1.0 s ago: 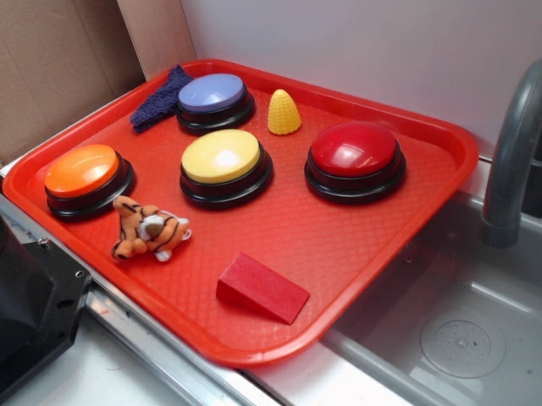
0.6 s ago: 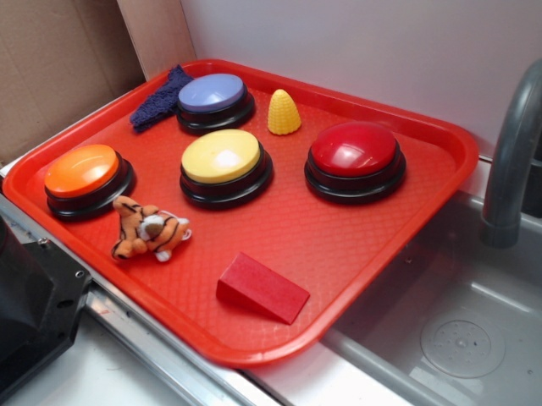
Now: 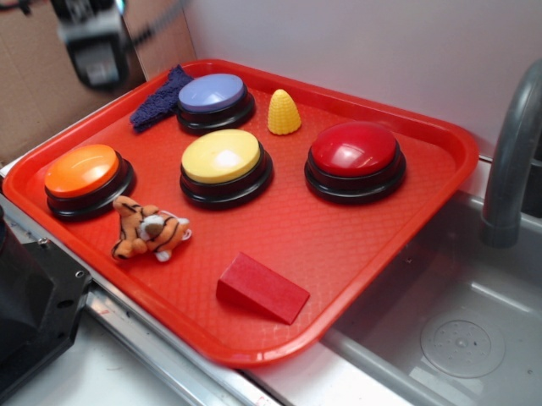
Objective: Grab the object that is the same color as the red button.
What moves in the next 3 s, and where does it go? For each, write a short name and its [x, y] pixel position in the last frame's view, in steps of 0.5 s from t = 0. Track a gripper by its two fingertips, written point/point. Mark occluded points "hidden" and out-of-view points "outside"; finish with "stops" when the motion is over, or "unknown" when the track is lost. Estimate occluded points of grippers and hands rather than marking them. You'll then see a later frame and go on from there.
red wedge block: [261, 288] [261, 288] [261, 288] [257, 284] [250, 278] [243, 273] [184, 116]
robot's right gripper: [124, 28]/[123, 80] [205, 155]/[153, 213] [258, 236]/[198, 287] [277, 277]/[222, 329] [270, 285]/[230, 328] [251, 275]/[221, 320] [157, 102]/[156, 143]

